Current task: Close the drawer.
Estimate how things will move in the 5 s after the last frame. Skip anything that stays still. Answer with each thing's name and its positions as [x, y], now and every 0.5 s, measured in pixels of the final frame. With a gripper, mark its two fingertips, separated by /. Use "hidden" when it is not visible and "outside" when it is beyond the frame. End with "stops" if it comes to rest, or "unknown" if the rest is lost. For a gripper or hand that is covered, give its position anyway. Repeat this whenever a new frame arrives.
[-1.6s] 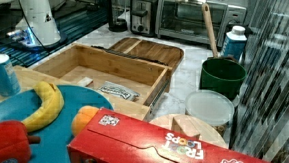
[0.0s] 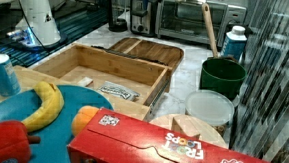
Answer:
wooden drawer with black handle: [104, 80] [104, 80] [103, 80] [102, 81] [100, 82] [88, 93] [76, 104] [64, 115] [61, 118] stops
black robot gripper: outside outside [146, 38]/[144, 37] [139, 49]/[137, 48] [131, 59]/[130, 58] [121, 69]/[119, 68] [111, 79]/[109, 77] [101, 88]/[98, 86] [99, 90]/[96, 88] stops

